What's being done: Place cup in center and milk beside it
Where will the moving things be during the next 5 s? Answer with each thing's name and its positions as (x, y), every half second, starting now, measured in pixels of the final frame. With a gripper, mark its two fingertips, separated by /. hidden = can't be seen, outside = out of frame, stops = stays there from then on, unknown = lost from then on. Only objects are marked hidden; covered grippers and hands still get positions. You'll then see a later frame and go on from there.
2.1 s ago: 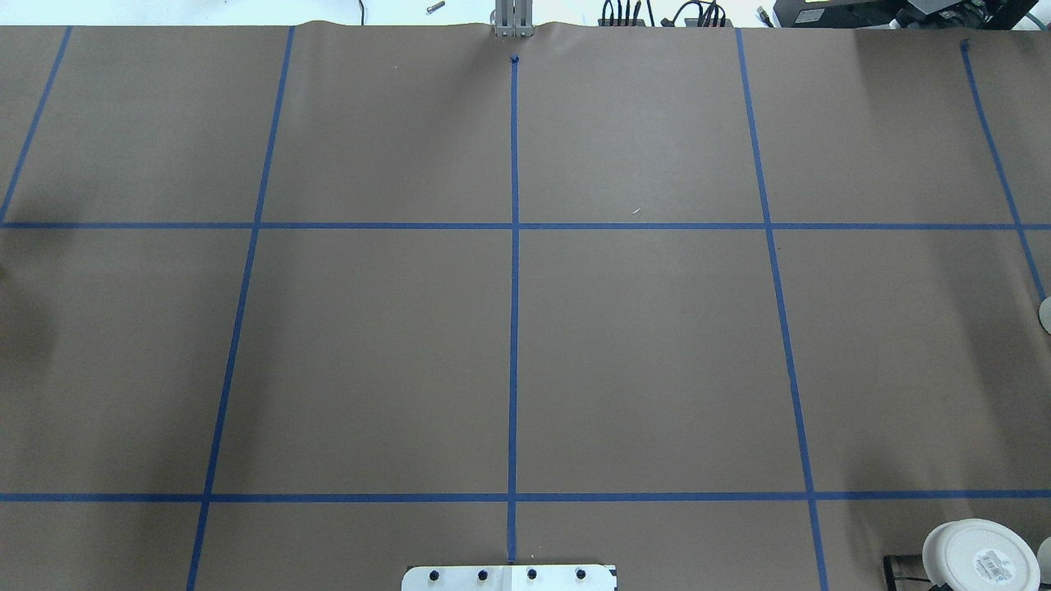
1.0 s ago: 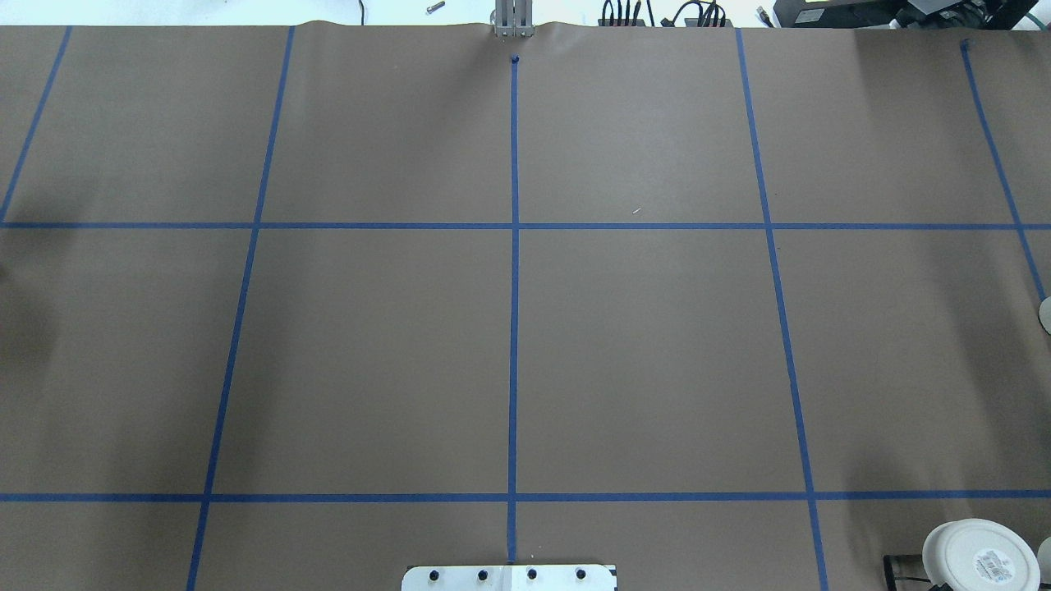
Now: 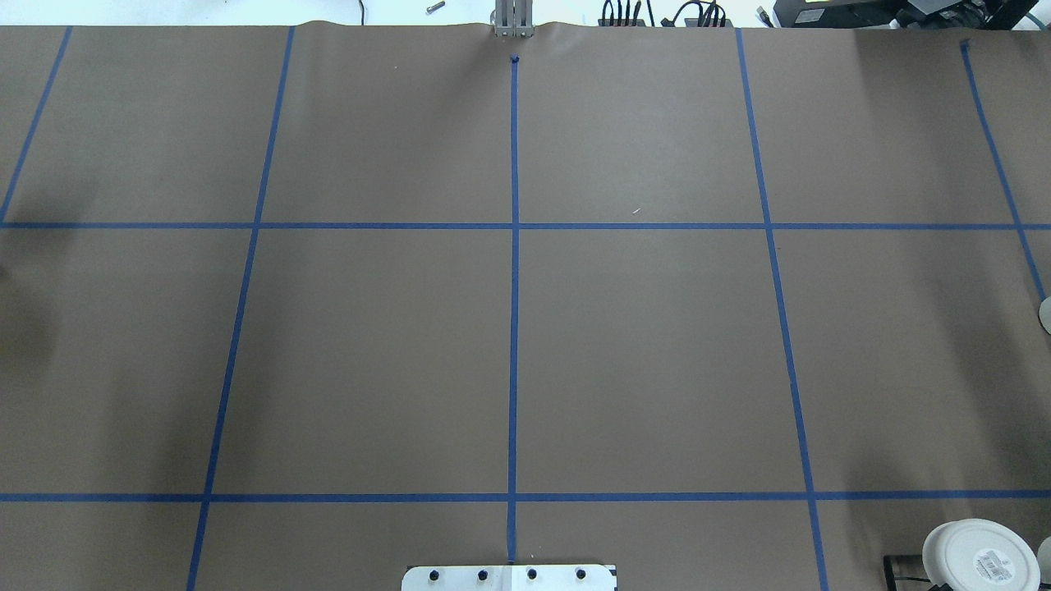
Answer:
white mug: (1048, 315) (1048, 315) (1048, 315) (1046, 305) (976, 251) (896, 191) (763, 212) (610, 278) (517, 315) (496, 323) (496, 323)
right gripper: outside outside outside outside outside (852, 146)/(872, 141) (741, 194)/(759, 192) (576, 264)/(591, 266) (481, 298)/(497, 298) (502, 238)/(518, 233) (556, 151)/(571, 139)

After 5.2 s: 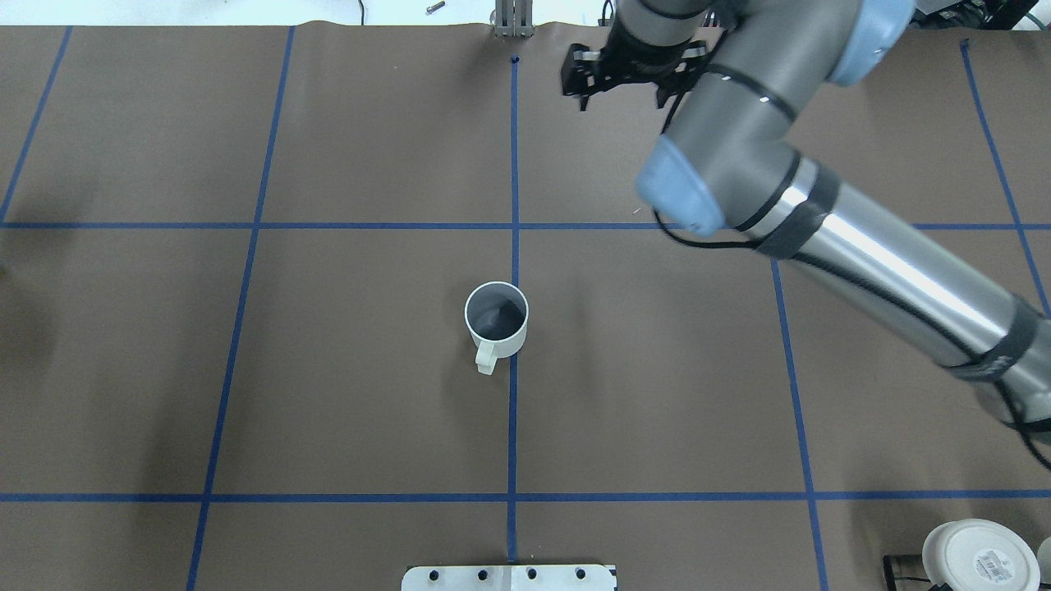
blue and white milk carton: hidden hidden hidden hidden hidden hidden hidden hidden (3, 246) (18, 219) (208, 233)

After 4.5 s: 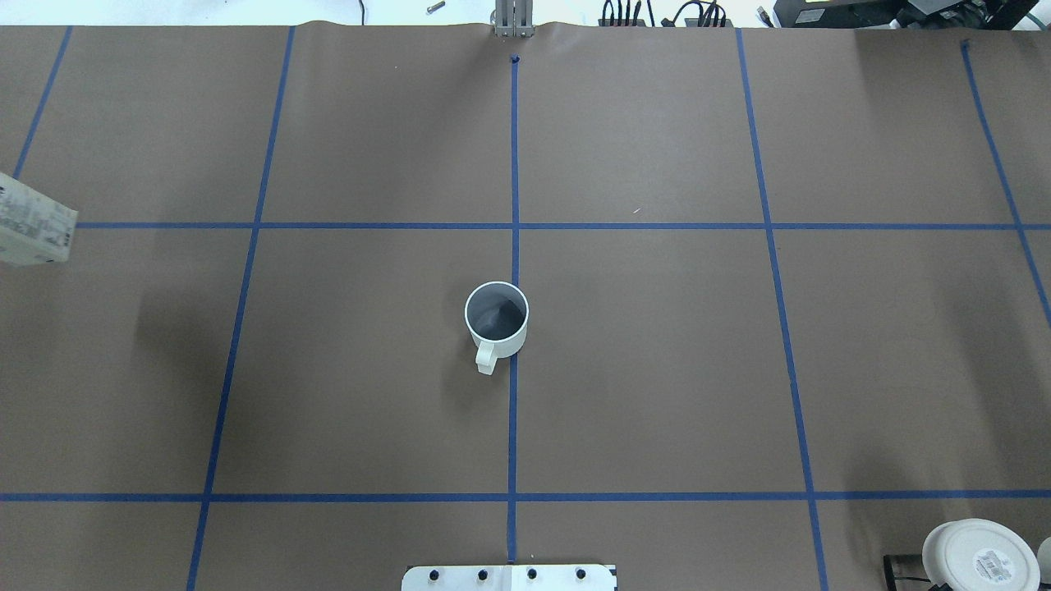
blue and white milk carton: (20, 217) (224, 234) (383, 291) (424, 305) (432, 310) stops
left gripper: outside (243, 210)/(232, 186) (403, 263)/(393, 240) (449, 283)/(441, 260) (361, 246)/(359, 223) (255, 201)/(260, 178) outside outside outside outside outside

